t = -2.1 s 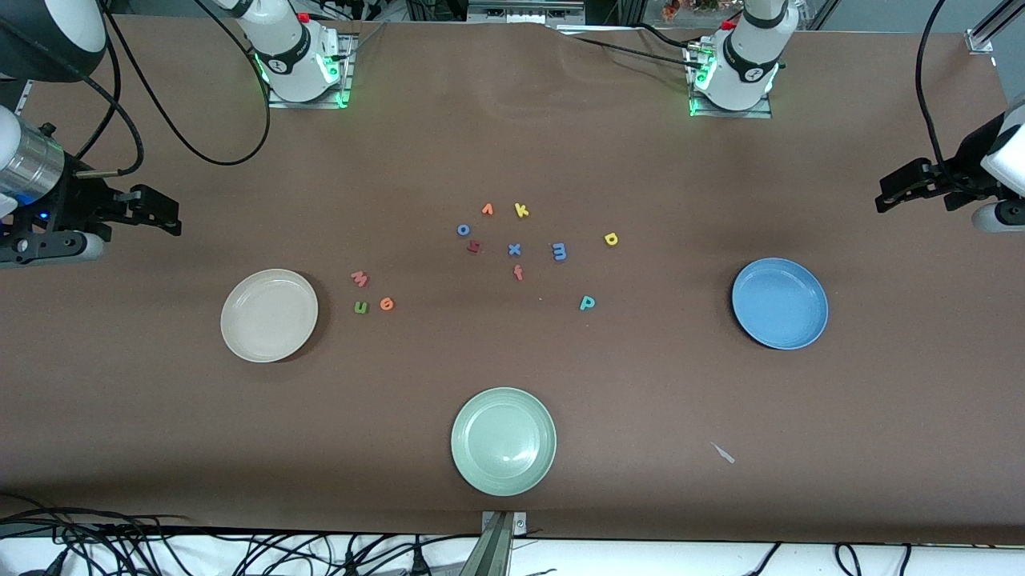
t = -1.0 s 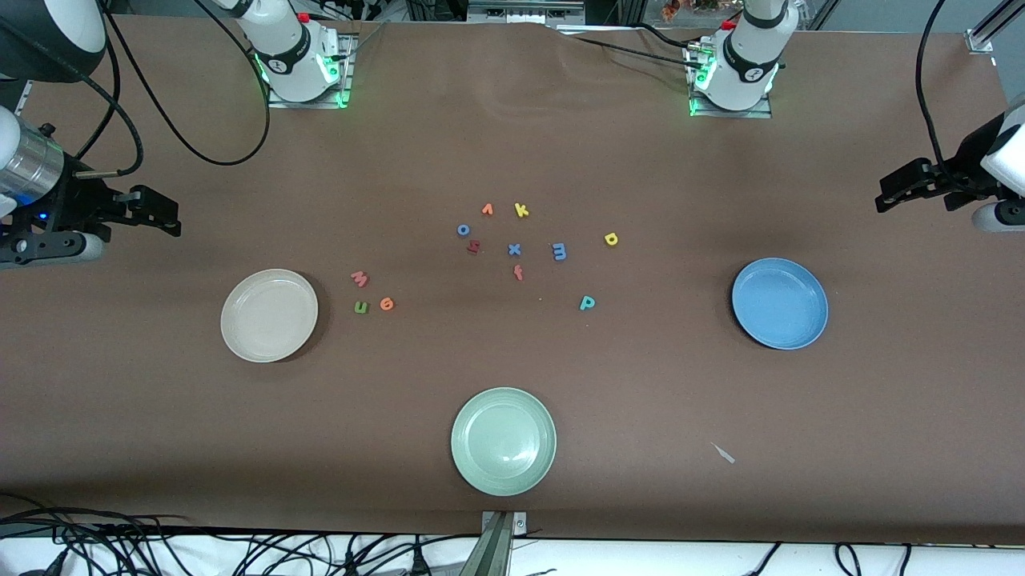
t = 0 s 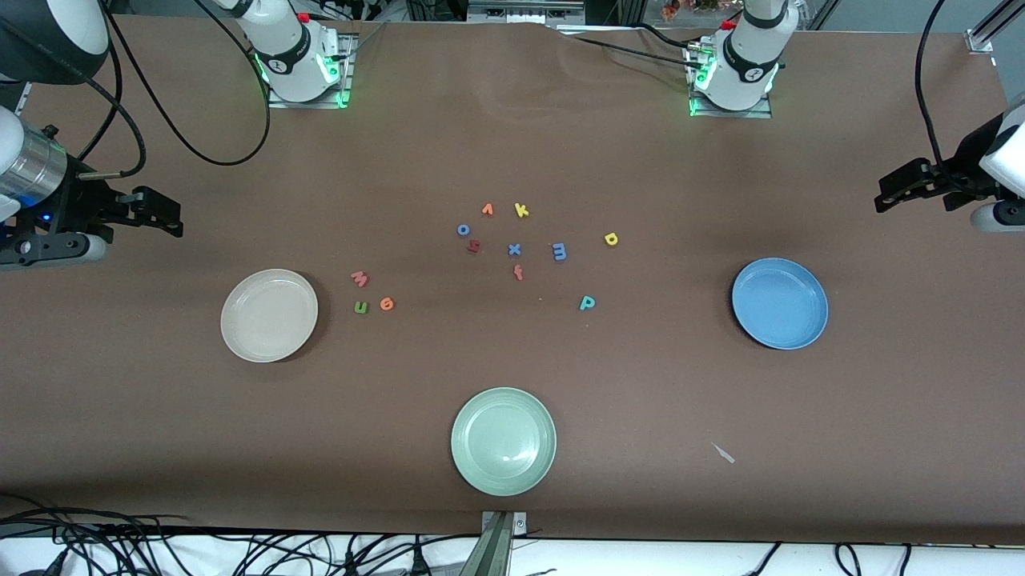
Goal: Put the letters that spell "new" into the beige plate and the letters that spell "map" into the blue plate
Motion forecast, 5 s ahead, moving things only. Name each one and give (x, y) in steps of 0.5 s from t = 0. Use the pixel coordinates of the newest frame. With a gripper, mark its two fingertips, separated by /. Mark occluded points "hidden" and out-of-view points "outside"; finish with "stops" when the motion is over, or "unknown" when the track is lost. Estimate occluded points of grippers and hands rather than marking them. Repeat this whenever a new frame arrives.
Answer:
robot's right gripper: (115, 237)/(178, 231) (116, 237)/(179, 231) (117, 237)/(179, 231) (117, 237)/(180, 231) (117, 237)/(180, 231) (117, 237)/(180, 231) (117, 237)/(180, 231) (137, 240)/(196, 232) (199, 262)/(252, 256) (285, 266)/(331, 268) (322, 270)/(363, 276)

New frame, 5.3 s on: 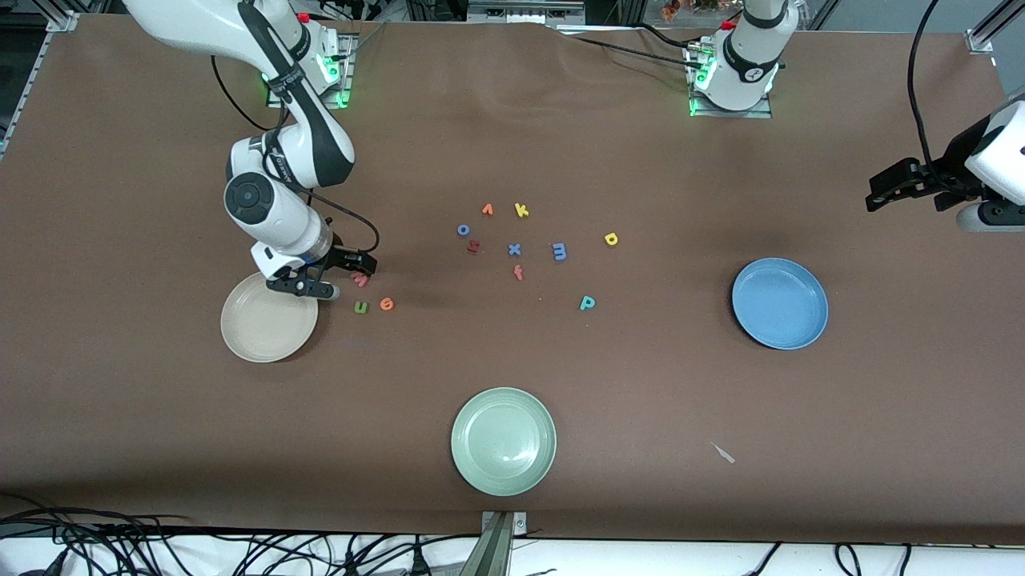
pink letter w: (359, 278) (359, 278) (359, 278) (359, 278) (359, 278) (359, 278) (359, 278) (359, 278) (359, 278) (356, 281) (313, 286)
robot's left gripper: (870, 205)/(933, 204) (869, 205)/(933, 204) (822, 221)/(881, 215) (689, 259)/(742, 259) (589, 264)/(635, 260) (548, 254)/(589, 246) (545, 251)/(579, 244) (544, 248)/(570, 244) (548, 249)/(560, 247) (566, 253)/(577, 251) (652, 261)/(665, 261)
robot's right gripper: (329, 267)/(368, 273) (342, 266)/(381, 272) (338, 267)/(374, 272) (340, 269)/(372, 274) (343, 271)/(370, 275) (343, 271)/(370, 275) (344, 273)/(370, 277) (344, 274)/(370, 278) (348, 276)/(366, 279) (348, 277)/(365, 280) (310, 283)/(329, 284)

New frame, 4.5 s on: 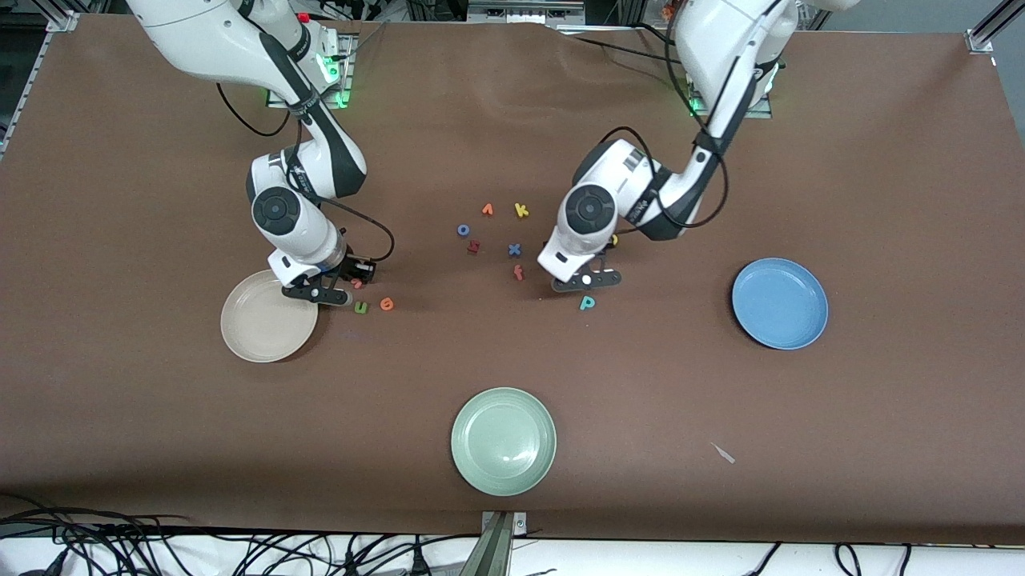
pink letter w: (356, 282) (309, 286) (274, 305) hidden hidden (272, 306) (272, 306) (272, 306) hidden hidden hidden
robot's left gripper: (570, 254)/(582, 252) (663, 262)/(676, 264) (754, 275)/(767, 279) (768, 283)/(789, 292) (707, 281)/(752, 287) (635, 270)/(676, 266) (593, 246)/(630, 236) (593, 239)/(621, 232) (597, 240)/(617, 235) stops
robot's right gripper: (347, 277)/(364, 280) (301, 284)/(320, 285) (253, 289)/(276, 289) (282, 292)/(316, 294) (320, 305)/(353, 309) (344, 308)/(376, 312) (345, 309)/(376, 313) (349, 309)/(374, 312) (356, 311)/(368, 313) (332, 313)/(344, 314) (280, 317)/(293, 316)

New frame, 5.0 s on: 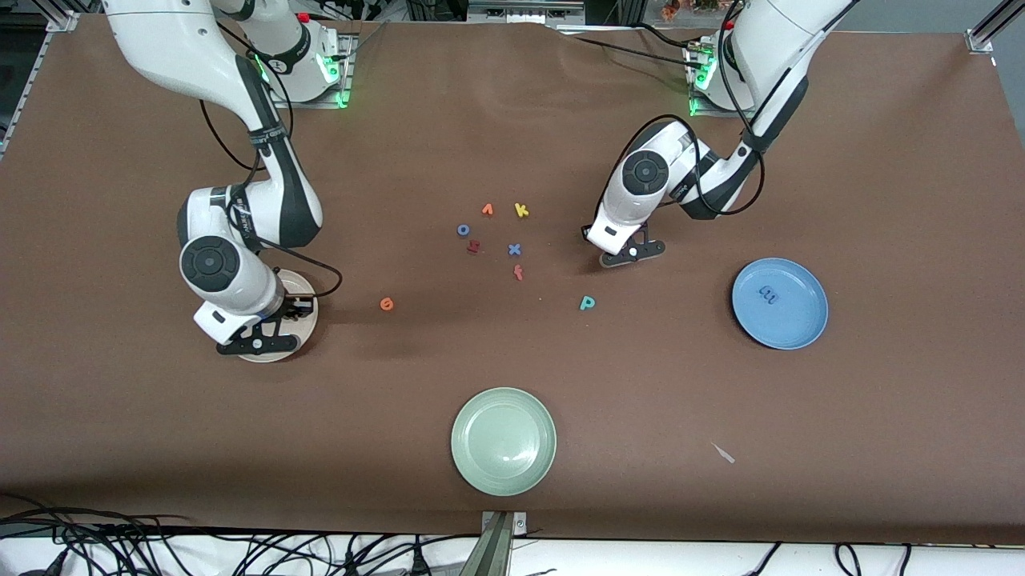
orange letter e: (386, 304) (386, 304) (386, 304) (386, 304) (386, 304) (386, 304) (386, 304) (386, 304) hidden (251, 304) (251, 308)
robot's left gripper: (601, 241)/(612, 238) (625, 246)/(637, 243) (714, 266)/(727, 266) (757, 279)/(780, 287) (695, 287)/(738, 303) (608, 292)/(649, 308) (578, 298)/(618, 311) (571, 299)/(606, 309) (575, 300)/(600, 307) (582, 303)/(595, 307) (594, 303)/(606, 306)
robot's right gripper: (281, 317)/(294, 317) (273, 314)/(293, 313) (286, 313)/(315, 313) (339, 307)/(369, 311) (365, 306)/(393, 312) (367, 304)/(395, 309) (374, 304)/(398, 308) (379, 306)/(391, 309) (307, 310)/(321, 310) (238, 309)/(251, 307) (226, 311)/(250, 309)

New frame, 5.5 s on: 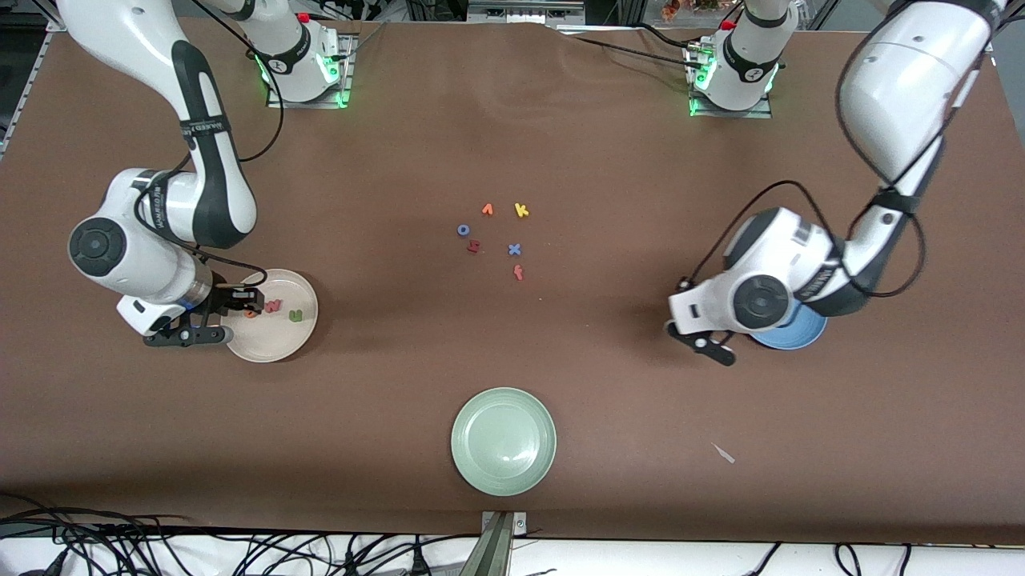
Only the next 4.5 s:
robot's left gripper: (694, 297)/(706, 303) (769, 288)/(781, 297) (790, 278)/(829, 304) (836, 273)/(887, 292) (855, 254)/(913, 262) (882, 200)/(953, 206) (875, 190)/(942, 197) (878, 192)/(945, 198) stops
robot's right gripper: (227, 311)/(258, 309) (201, 293)/(247, 290) (152, 272)/(211, 267) (102, 243)/(161, 239) (105, 231)/(164, 227) (96, 230)/(156, 226) (83, 223)/(146, 219) stops

